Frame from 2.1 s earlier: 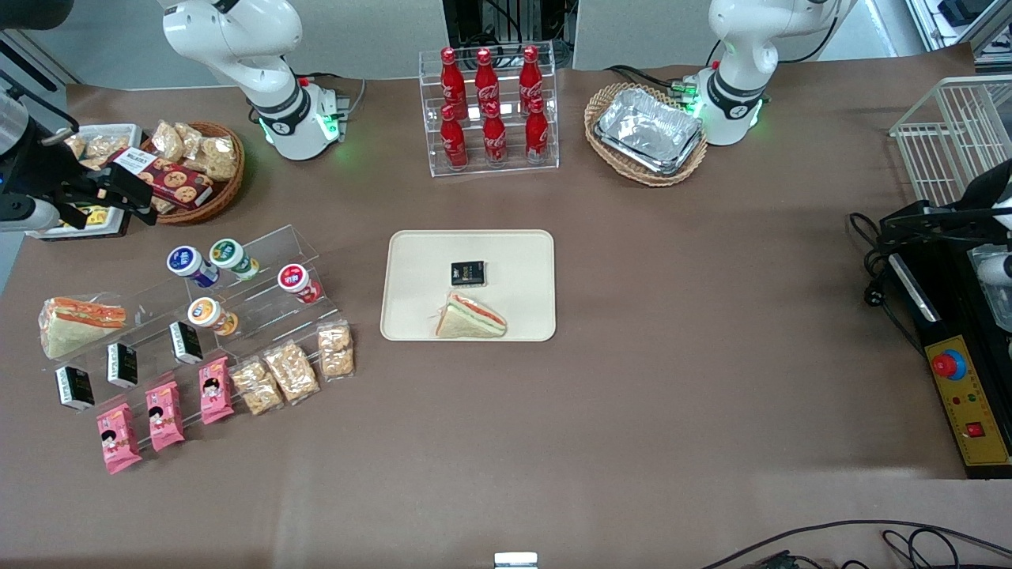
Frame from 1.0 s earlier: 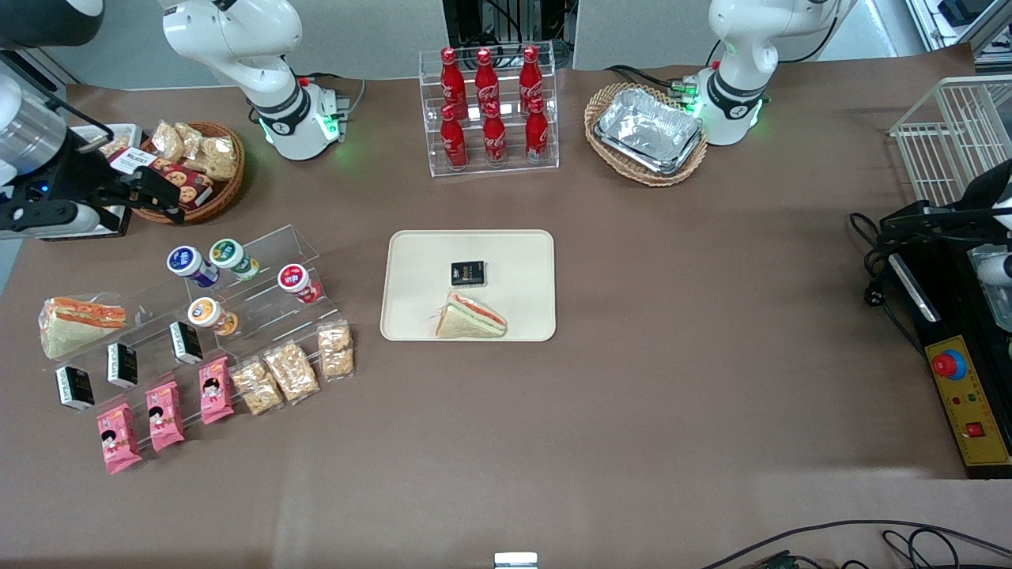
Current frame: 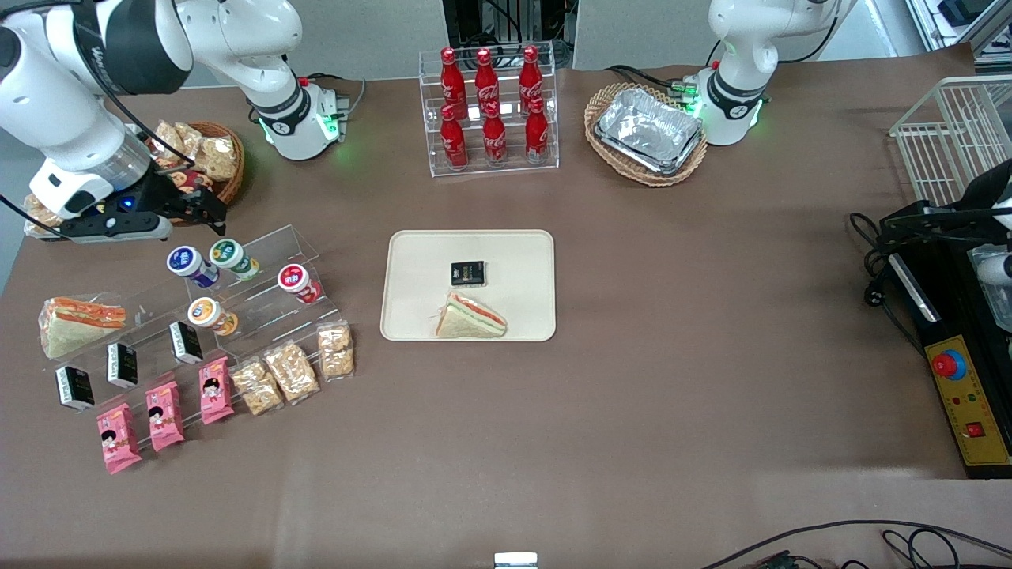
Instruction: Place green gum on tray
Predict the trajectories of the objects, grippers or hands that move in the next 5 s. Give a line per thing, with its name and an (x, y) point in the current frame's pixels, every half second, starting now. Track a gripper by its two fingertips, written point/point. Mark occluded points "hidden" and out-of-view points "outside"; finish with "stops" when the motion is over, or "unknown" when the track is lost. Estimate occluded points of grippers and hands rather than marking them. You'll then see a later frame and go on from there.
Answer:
green-lidded gum bottle: (234, 258) (234, 258) (234, 258) (234, 258) (234, 258) (234, 258) (234, 258) (214, 245) (188, 221) (201, 205) (283, 210)
gripper: (169, 237)/(222, 232) (186, 248)/(236, 244) (197, 255)/(244, 251) (204, 256)/(250, 253) (205, 256)/(250, 254) (216, 258)/(246, 257) (217, 259)/(245, 257) (196, 245)/(226, 243) (152, 212)/(186, 210) (178, 194)/(212, 197) (268, 199)/(297, 208)

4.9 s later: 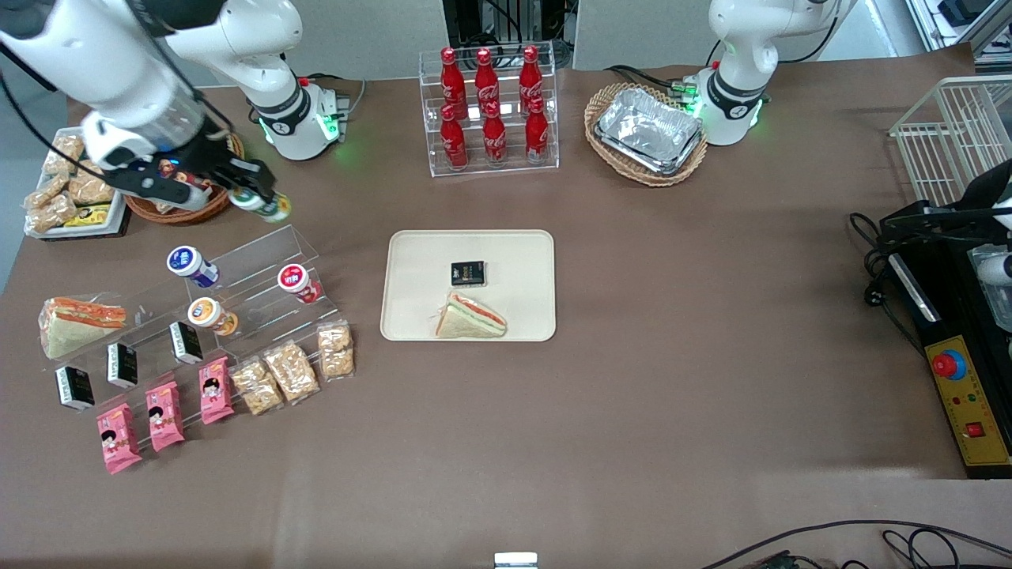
green-lidded gum bottle: (261, 202) (345, 232) (385, 247) (395, 253) (402, 257) (408, 260) (411, 253) stops
gripper: (245, 193)/(275, 200) (338, 222)/(363, 232) (375, 239)/(399, 249) (385, 245)/(407, 255) (389, 258)/(410, 268) (396, 250)/(418, 259) (398, 243)/(422, 252) (392, 240)/(426, 253) (386, 243)/(423, 259) (371, 197)/(419, 212) (260, 206)/(318, 206)

